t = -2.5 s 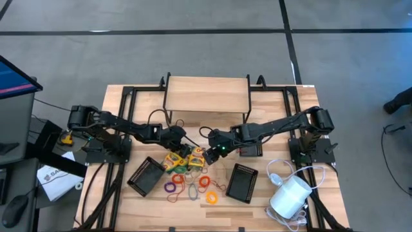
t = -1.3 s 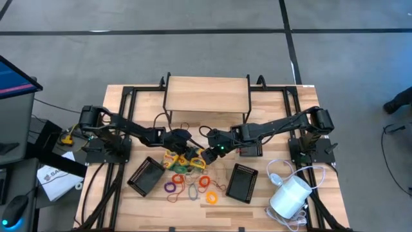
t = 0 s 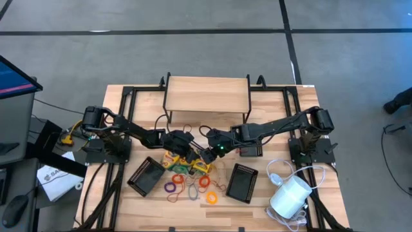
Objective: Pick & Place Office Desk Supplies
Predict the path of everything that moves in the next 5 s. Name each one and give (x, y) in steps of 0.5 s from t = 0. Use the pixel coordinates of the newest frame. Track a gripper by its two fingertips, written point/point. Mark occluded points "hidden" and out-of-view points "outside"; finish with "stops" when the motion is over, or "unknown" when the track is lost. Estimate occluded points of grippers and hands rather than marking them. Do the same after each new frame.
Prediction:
yellow crayon box: (203, 163) (202, 163) (202, 163) (202, 162) (202, 161) (201, 159) (200, 159) (201, 157) (208, 152) (216, 147) (239, 163)
robot's left gripper: (200, 158)/(200, 158) (197, 158)/(199, 160) (197, 157)/(200, 160) (198, 157)/(201, 159) (197, 157)/(201, 160) (198, 157)/(201, 160) (198, 157)/(201, 160) (198, 156)/(201, 159) (198, 141)/(200, 145) (194, 136)/(196, 139) (194, 135)/(196, 139)
robot's right gripper: (204, 158)/(208, 155) (208, 161)/(214, 159) (211, 161)/(216, 159) (209, 160)/(215, 158) (206, 164)/(211, 163) (202, 158)/(207, 157) (203, 157)/(205, 157) (203, 157)/(204, 157) (203, 157)/(204, 157) (216, 143)/(218, 143) (248, 161)/(249, 161)

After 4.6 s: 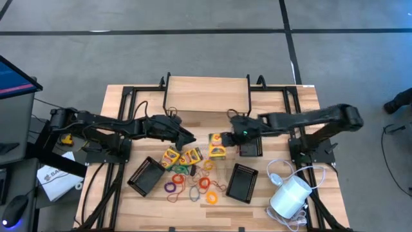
yellow crayon box: (217, 146) (245, 168) (245, 181) (248, 184) (241, 183) stops
robot's left gripper: (194, 136)/(196, 139) (194, 135)/(196, 139) (194, 134)/(197, 138) (194, 134)/(197, 138) (194, 134)/(197, 138) (194, 137)/(196, 141) (189, 133)/(190, 138) (174, 143)/(177, 148) (163, 158)/(165, 162) (161, 162)/(164, 165) (166, 154)/(170, 157)
robot's right gripper: (223, 144)/(224, 144) (251, 165)/(252, 165) (250, 178)/(252, 179) (251, 181)/(253, 181) (249, 179)/(255, 180) (234, 161)/(239, 160) (219, 140)/(222, 139) (213, 118)/(215, 117) (198, 143)/(201, 141) (195, 151)/(198, 149) (201, 150)/(204, 148)

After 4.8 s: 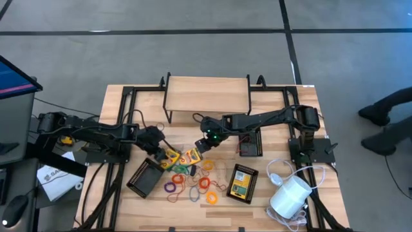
yellow crayon box: (170, 159) (170, 159) (170, 159) (170, 160) (169, 167) (170, 169) stops
robot's left gripper: (165, 155)/(168, 158) (166, 151)/(170, 154) (166, 148)/(171, 152) (170, 149)/(176, 154) (170, 157)/(174, 162) (170, 161)/(173, 164) (171, 163)/(171, 163) (171, 158)/(173, 161) stops
robot's right gripper: (201, 149)/(204, 147) (201, 155)/(204, 153) (200, 157)/(203, 156) stops

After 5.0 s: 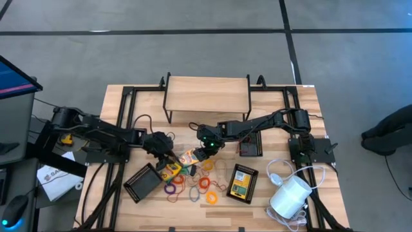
robot's left gripper: (174, 157)/(174, 164) (177, 160)/(178, 166) (177, 163)/(177, 167) (178, 160)/(178, 164) (179, 160)/(179, 166) (179, 162)/(179, 167) stops

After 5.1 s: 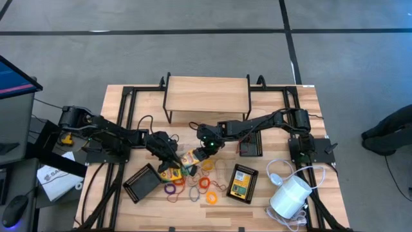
robot's left gripper: (181, 163)/(180, 168) (181, 163)/(180, 169) (182, 160)/(181, 166) (182, 161)/(181, 167) (182, 164)/(181, 170) (182, 168)/(181, 171) stops

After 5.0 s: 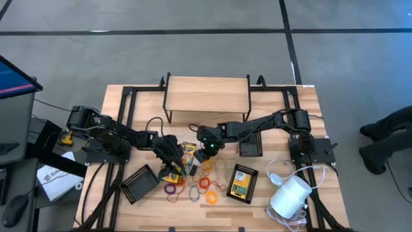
yellow crayon box: (169, 175) (169, 175) (169, 175) (169, 176) (174, 175) (181, 169) (188, 162) (191, 159) stops
robot's left gripper: (184, 170)/(181, 176) (183, 170)/(180, 176) (182, 171)/(181, 174) (182, 173)/(181, 173) (187, 168)/(187, 168) (191, 159)/(191, 159) (189, 151)/(189, 151) (190, 148)/(190, 148) (189, 145)/(189, 147) (184, 144)/(185, 149) (181, 147)/(182, 151)
robot's right gripper: (200, 161)/(203, 159) (200, 161)/(203, 159) (200, 161)/(203, 159) (200, 161)/(203, 159) (200, 161)/(203, 159) (205, 159)/(208, 157) (205, 155)/(208, 153) (203, 149)/(206, 147) (202, 148)/(207, 145) (198, 150)/(204, 146) (197, 156)/(203, 152)

